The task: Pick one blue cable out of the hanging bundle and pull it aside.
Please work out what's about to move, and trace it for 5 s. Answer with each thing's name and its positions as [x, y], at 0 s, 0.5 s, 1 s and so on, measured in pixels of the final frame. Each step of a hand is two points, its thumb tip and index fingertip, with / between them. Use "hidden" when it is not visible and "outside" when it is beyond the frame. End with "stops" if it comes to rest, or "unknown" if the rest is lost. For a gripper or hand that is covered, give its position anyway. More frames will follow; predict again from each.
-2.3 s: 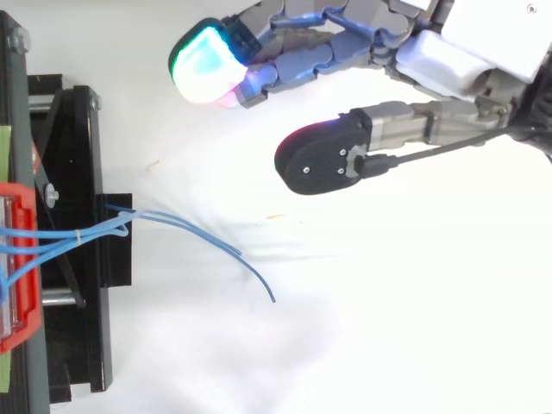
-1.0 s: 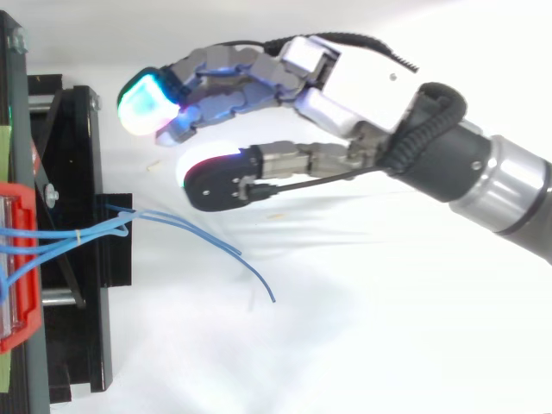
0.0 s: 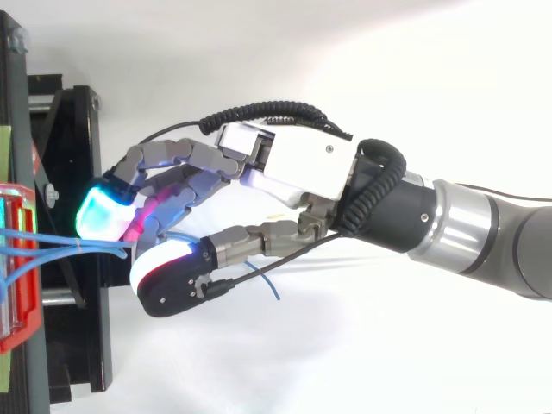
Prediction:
blue cable: [147, 241] [141, 223] [145, 235] [147, 241] [145, 233] [143, 229] [147, 249] [145, 242] [147, 226] [147, 228] [141, 262]
blue cable: [121, 245] [119, 223] [118, 234] [117, 241] [117, 233] [117, 228] [120, 249] [120, 244] [120, 233] [120, 242] [118, 277]
blue cable: [76, 249] [74, 240] [67, 244] [62, 247] [66, 245] [74, 243] [83, 249] [87, 246] [96, 235] [106, 242] [107, 276]
five-fingered robot hand: [138, 286]/[92, 233] [120, 254]/[76, 205] [107, 265]/[62, 219] [101, 275]/[55, 230] [110, 277]/[55, 230] [115, 279]/[55, 236] [107, 296]/[62, 263] [111, 289]/[76, 261] [112, 273]/[86, 246] [110, 271]/[89, 250] [114, 294]/[91, 283]

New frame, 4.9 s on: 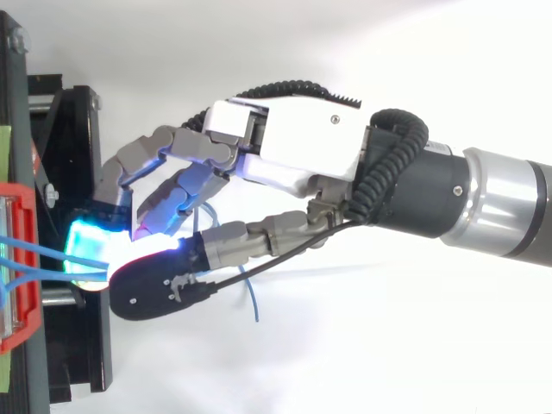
blue cable: [141, 260] [141, 268] [142, 275] [142, 283] [143, 276] [144, 269] [148, 274] [149, 275] [147, 269] [145, 263] [146, 254]
blue cable: [117, 276] [120, 281] [124, 287] [127, 292] [127, 289] [128, 285] [129, 287] [129, 286] [128, 282] [127, 278] [127, 270]
blue cable: [107, 275] [110, 280] [112, 284] [115, 289] [118, 285] [121, 281] [121, 281] [121, 279] [120, 276] [119, 273] [119, 265]
five-fingered robot hand: [112, 292]/[90, 281] [121, 302]/[95, 288] [130, 312]/[101, 294] [139, 323]/[107, 301] [135, 296]/[112, 299] [132, 269]/[117, 298] [141, 304]/[119, 298] [145, 322]/[118, 297] [142, 314]/[113, 292] [139, 305]/[107, 287] [138, 287]/[112, 279]

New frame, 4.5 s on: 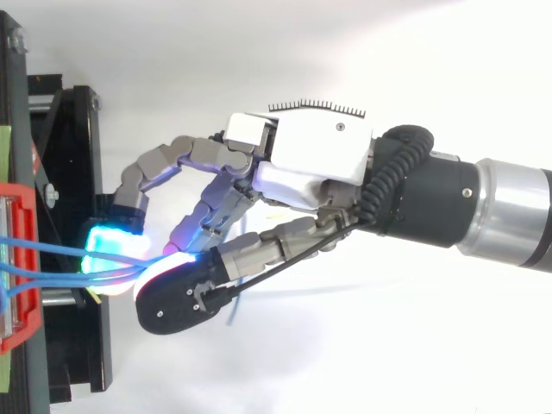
blue cable: [145, 263] [146, 254] [147, 244] [148, 247] [155, 240] [157, 233] [154, 232] [151, 232] [153, 229] [155, 224] [156, 215]
blue cable: [127, 278] [127, 270] [128, 263] [128, 262] [131, 256] [132, 250] [130, 250] [129, 251] [130, 252] stops
blue cable: [119, 273] [119, 265] [120, 257] [120, 255] [124, 249] [126, 244] [124, 243] [122, 243] [124, 242] [126, 243] [127, 249]
five-fingered robot hand: [139, 305]/[107, 287] [138, 287]/[112, 279] [137, 268]/[117, 271] [143, 277]/[115, 268] [160, 292]/[118, 262] [161, 291]/[121, 257] [150, 274]/[117, 257] [146, 271]/[118, 256] [154, 273]/[125, 253] [158, 263]/[133, 249] [160, 258]/[136, 243]

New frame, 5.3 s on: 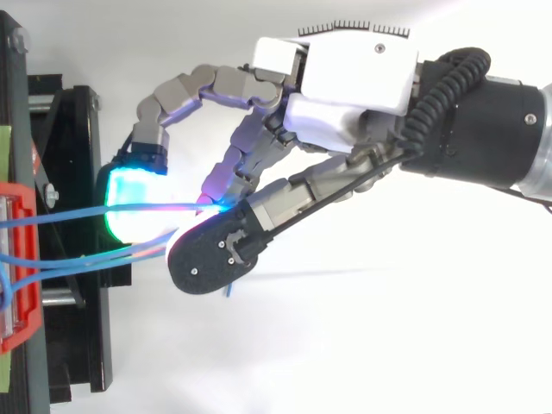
blue cable: [156, 207] [157, 195] [161, 193] [166, 191] [161, 187] [157, 185] [155, 185] [154, 185] [153, 185] [152, 188] [154, 194]
blue cable: [134, 258] [134, 239] [142, 238] [150, 236] [142, 232] [136, 230] [132, 232] [121, 238] [111, 245] [108, 243] [114, 229]
blue cable: [128, 251] [129, 236] [137, 232] [145, 229] [138, 228] [132, 227] [128, 230] [111, 243] [93, 257] [84, 265] [86, 262]
five-fingered robot hand: [171, 267]/[134, 236] [161, 230]/[137, 223] [160, 227]/[140, 223] [159, 223]/[142, 223] [155, 215]/[140, 218] [151, 207]/[138, 215] [150, 202]/[140, 214] [160, 200]/[147, 211] [169, 199]/[155, 209] [177, 198]/[162, 208] [182, 200]/[168, 210]

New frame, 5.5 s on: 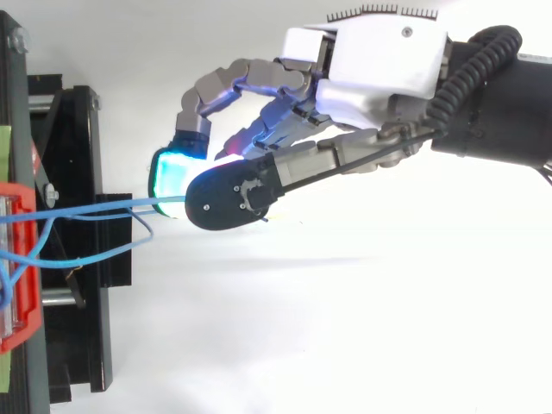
blue cable: [155, 201] [160, 202] [166, 204] [159, 206] [162, 207] [169, 211] [172, 219] [181, 228] [184, 230] [177, 229] [185, 227]
five-fingered robot hand: [187, 202]/[173, 211] [182, 186]/[169, 217] [178, 171]/[166, 223] [177, 169]/[169, 224] [180, 182]/[170, 225] [189, 217]/[168, 225] [194, 236]/[168, 230] [191, 236]/[167, 241] [182, 204]/[167, 248] [182, 187]/[171, 251] [192, 234]/[170, 250]

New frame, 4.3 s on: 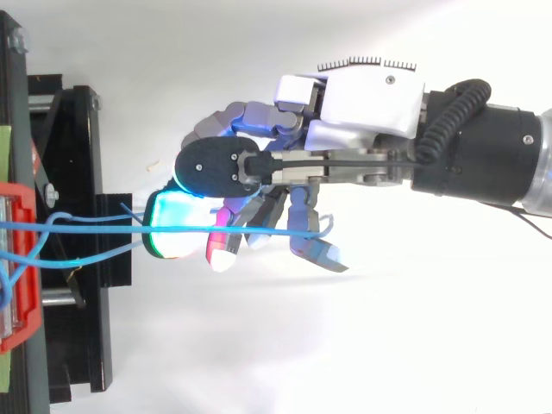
blue cable: [174, 229] [182, 228] [186, 226] [182, 227] [165, 225] [157, 213] [154, 198] [150, 183] [151, 180] [152, 179] [160, 187]
five-fingered robot hand: [178, 168]/[171, 251] [188, 215]/[170, 251] [195, 254]/[170, 251] [194, 255]/[171, 252] [193, 250]/[172, 252] [192, 233]/[170, 239] [190, 214]/[169, 222] [188, 194]/[168, 206] [193, 189]/[175, 199] [198, 188]/[180, 194] [214, 195]/[195, 198]

